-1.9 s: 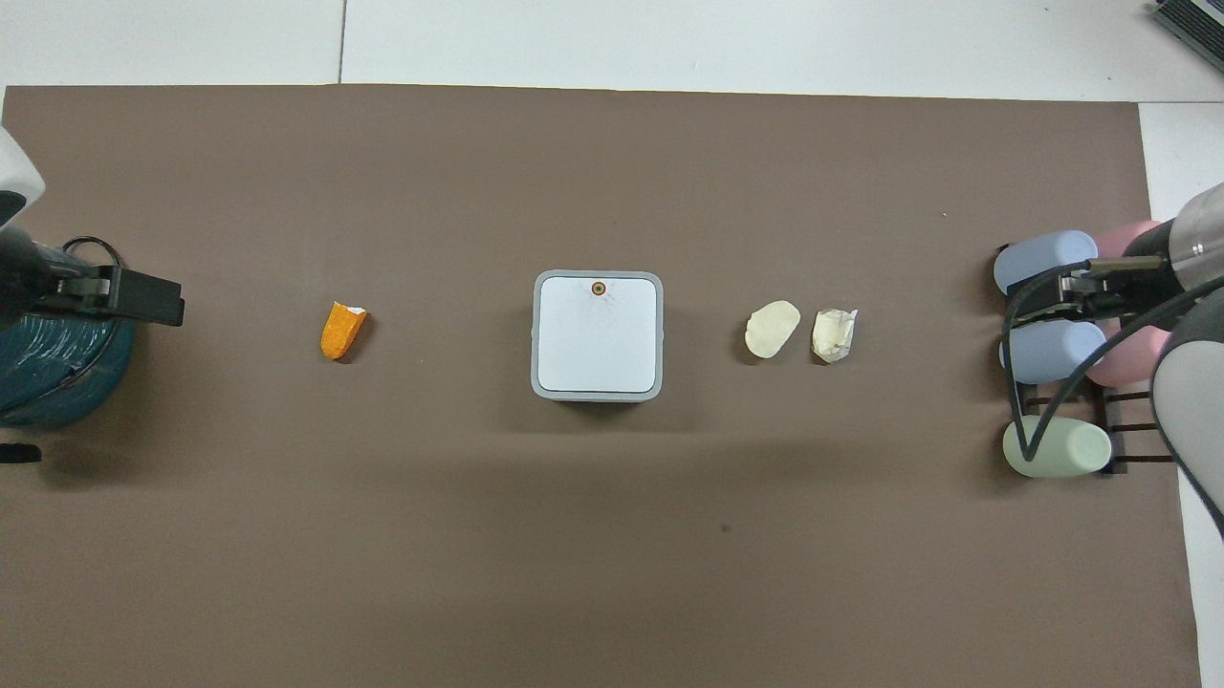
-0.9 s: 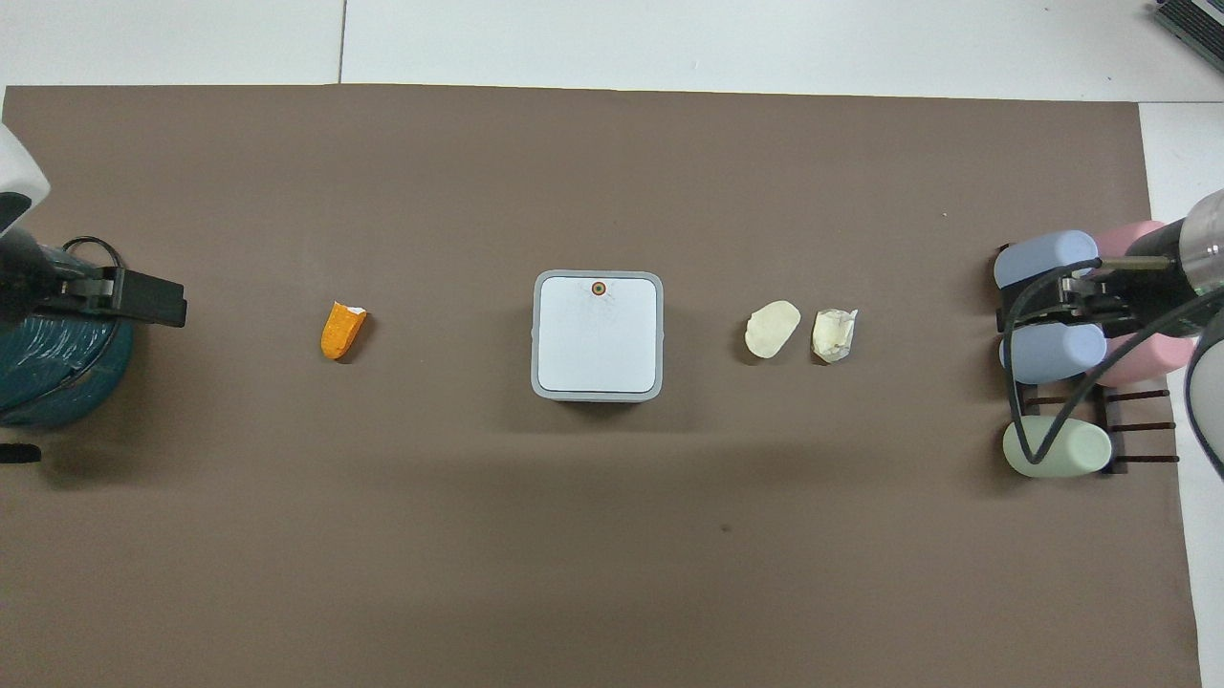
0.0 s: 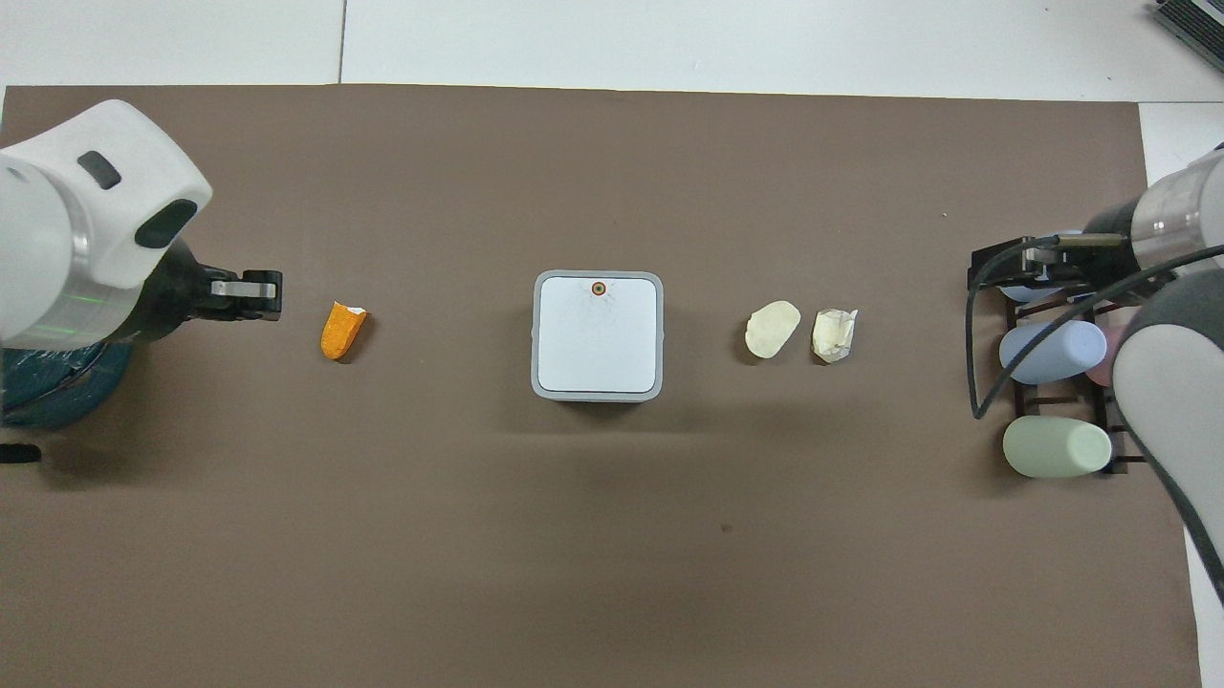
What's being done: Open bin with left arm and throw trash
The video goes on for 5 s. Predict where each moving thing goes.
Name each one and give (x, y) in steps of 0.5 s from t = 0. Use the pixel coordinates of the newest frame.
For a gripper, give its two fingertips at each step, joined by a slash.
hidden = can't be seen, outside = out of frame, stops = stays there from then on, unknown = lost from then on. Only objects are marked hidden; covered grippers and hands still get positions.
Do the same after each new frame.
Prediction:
white bin lid: (597, 334) (597, 334) (597, 334) (597, 334) (597, 334) (597, 334) (597, 337) (597, 372) stops
crumpled white paper: (834, 334) (834, 334) (834, 334) (834, 334) (825, 337) (804, 321) (771, 308) (715, 298) (626, 301) (628, 325) (629, 330)
robot's left gripper: (335, 296)/(305, 298) (495, 272)/(470, 276) (566, 261)/(543, 267) (608, 288)/(598, 290) (608, 301)/(606, 301) (612, 302)/(609, 303) (566, 284)/(563, 285) (458, 252)/(452, 253) (373, 279)/(340, 279) (351, 307)/(291, 296) (364, 336)/(311, 317)
robot's right gripper: (1008, 275)/(926, 272) (919, 296)/(849, 296) (900, 311)/(835, 312) (881, 321)/(835, 321) (837, 318)/(837, 318) (823, 295)/(822, 294) (789, 296)/(788, 296) (720, 283)/(719, 282) (649, 297)/(648, 296) (648, 314)/(632, 288) (723, 293)/(678, 234)

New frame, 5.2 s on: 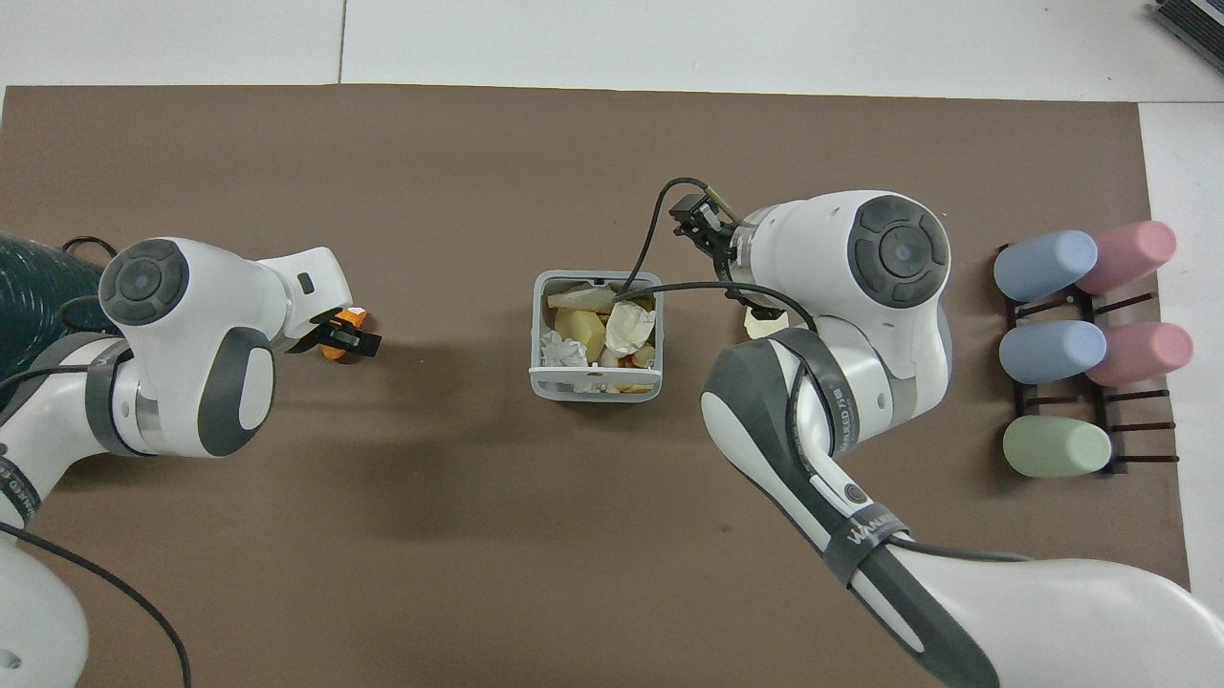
orange carrot piece: (342, 331) (352, 331) (395, 287) (469, 265) (518, 279) (616, 313) (618, 308) (618, 308) hidden (614, 310) (616, 308)
pale oval food scrap: (767, 323) (767, 323) (767, 321) (767, 319) (768, 309) (766, 276) (725, 270) (631, 300) (596, 333) (584, 353) (584, 354)
robot's left gripper: (367, 342)/(320, 324) (358, 334)/(334, 325) (382, 280)/(355, 273) (526, 280)/(495, 279) (598, 300)/(564, 299) (622, 293)/(543, 294) (413, 232)/(326, 239) (198, 227)/(101, 233) (172, 250)/(67, 254) (184, 262)/(81, 265) (185, 262)/(83, 264)
robot's right gripper: (747, 284)/(696, 232) (802, 305)/(744, 274) (814, 324)/(752, 314) (809, 328)/(747, 327) (776, 315)/(755, 315) (778, 280)/(771, 279) (737, 265)/(731, 261) (645, 287)/(638, 282) (625, 327)/(605, 313) (665, 315)/(598, 281) (702, 291)/(635, 254)

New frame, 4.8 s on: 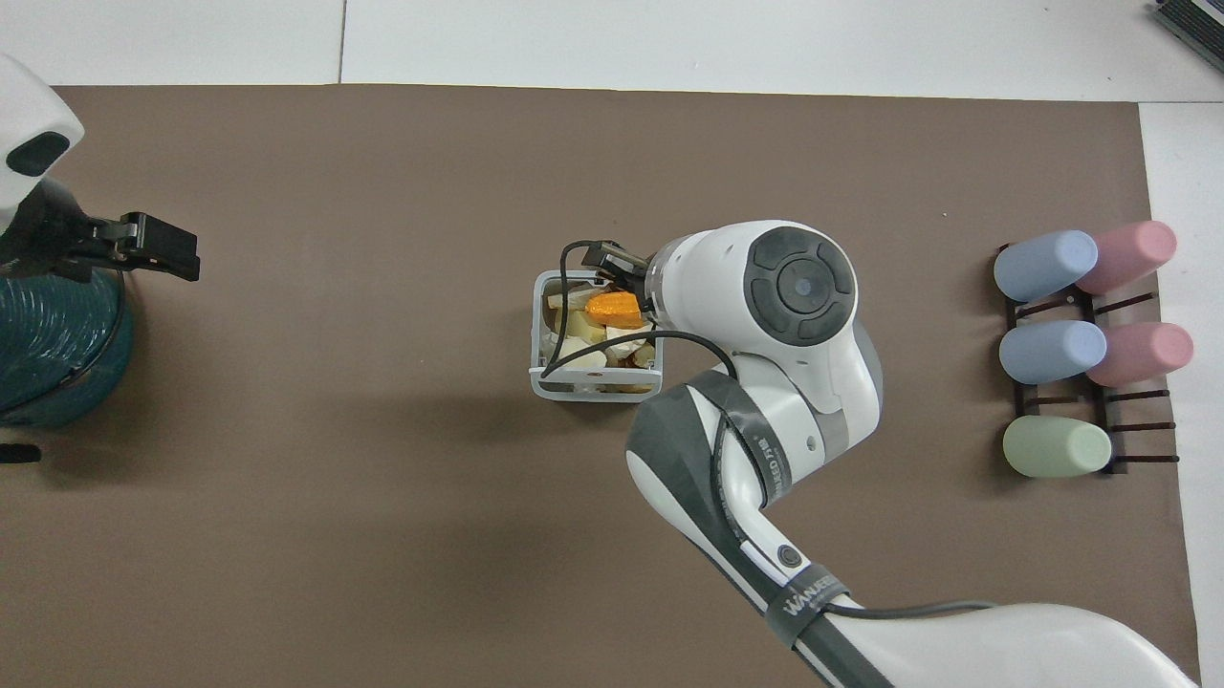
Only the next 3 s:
robot's right gripper: (674, 309)/(607, 273) (800, 255)/(728, 219) (956, 266)/(870, 238) (1019, 271)/(922, 275) (1035, 288)/(937, 296) (1024, 306)/(928, 313) (1020, 317)/(925, 324)

